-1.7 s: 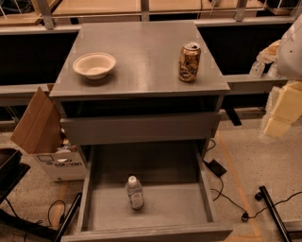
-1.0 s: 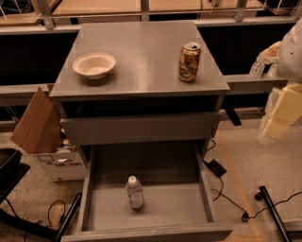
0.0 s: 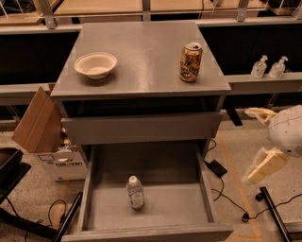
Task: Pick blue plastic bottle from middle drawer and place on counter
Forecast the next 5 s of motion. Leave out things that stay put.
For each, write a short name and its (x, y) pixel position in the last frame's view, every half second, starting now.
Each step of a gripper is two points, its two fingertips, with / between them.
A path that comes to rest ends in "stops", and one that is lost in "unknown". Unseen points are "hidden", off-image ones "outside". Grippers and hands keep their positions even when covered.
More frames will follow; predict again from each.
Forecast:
robot gripper with yellow fingers: (246, 112)/(245, 181) (238, 119)/(237, 186) (217, 132)/(217, 196) (190, 146)/(191, 207) (169, 156)/(169, 214) (150, 163)/(148, 218) (142, 166)/(136, 218) (140, 166)/(131, 215) (139, 166)/(129, 212) (138, 168)/(127, 211) (134, 174)/(126, 203)

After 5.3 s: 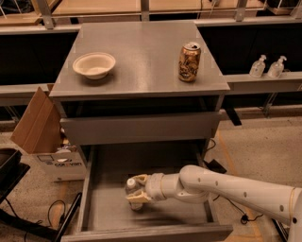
clear plastic bottle with white cap: (134, 194) (132, 191) (130, 187) (128, 178) (127, 152) (128, 127) (131, 104) (120, 84) (111, 65) (103, 46) (94, 28)
robot gripper with yellow fingers: (131, 179)/(126, 198) (129, 175)/(124, 194) (128, 171)/(121, 190) (125, 160)/(117, 180) (122, 133)/(113, 152) (122, 106)/(111, 125) (124, 84)/(112, 100) (113, 64)/(101, 79) (103, 45)/(91, 58) (95, 27)/(83, 38) (86, 9)/(75, 17)

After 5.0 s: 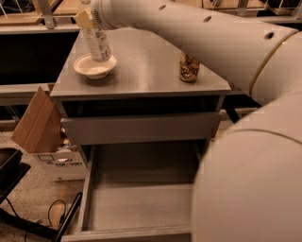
clear plastic bottle with white cap: (94, 28) (104, 21) (115, 17) (119, 19) (119, 24) (118, 28) (117, 30) (117, 30) (119, 29) (121, 29) (121, 29)
robot gripper with yellow fingers: (86, 9)/(75, 17) (99, 3)/(87, 10) (113, 0)/(101, 4) (119, 2)/(106, 7) (120, 8)/(106, 13) (119, 13)/(104, 18) (118, 15)/(103, 20) (119, 15)/(103, 20) (124, 14)/(105, 19) (135, 12)/(95, 24) (139, 11)/(92, 26)

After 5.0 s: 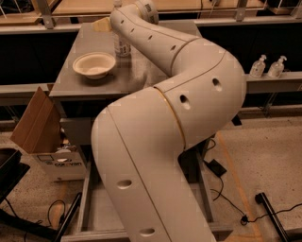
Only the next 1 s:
robot gripper with yellow fingers: (139, 11)/(92, 26) (140, 9)/(97, 22) (144, 0)/(113, 10)

